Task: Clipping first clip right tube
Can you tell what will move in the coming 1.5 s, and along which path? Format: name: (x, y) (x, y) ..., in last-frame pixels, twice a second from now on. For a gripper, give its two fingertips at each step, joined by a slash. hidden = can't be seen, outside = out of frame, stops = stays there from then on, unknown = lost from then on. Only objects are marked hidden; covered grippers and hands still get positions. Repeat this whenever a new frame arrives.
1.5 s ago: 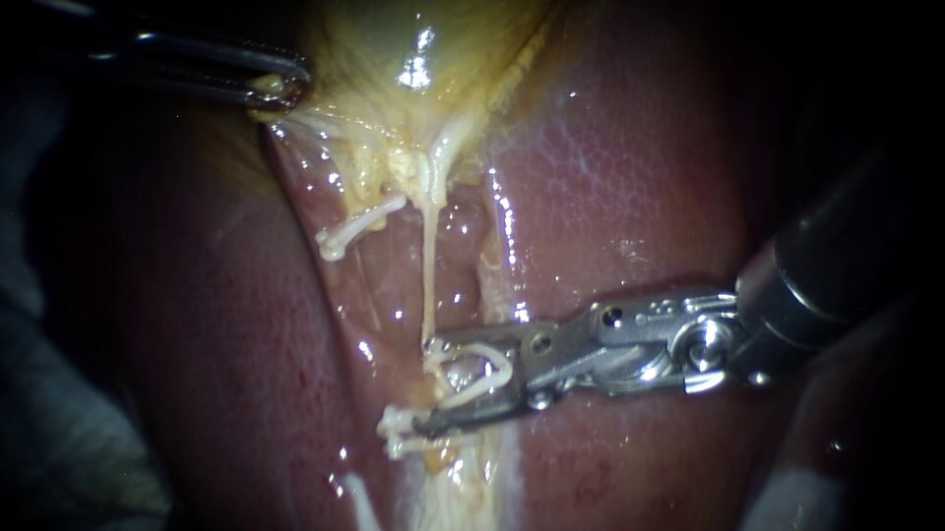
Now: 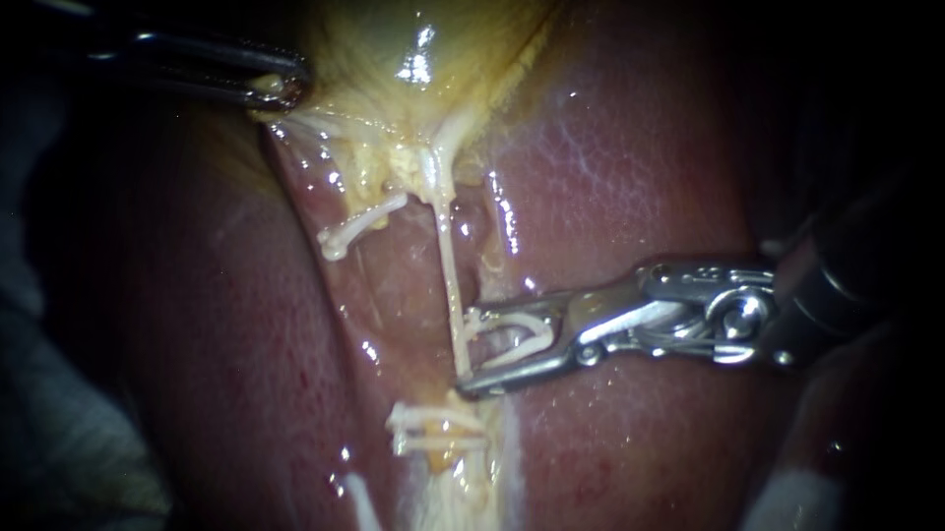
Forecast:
white surgical clip: (508, 342) (465, 353) (459, 360) (453, 367)
right gripper: (467, 313)/(458, 388) (425, 326)/(406, 395) (412, 346)/(398, 395) (398, 366)/(390, 394)

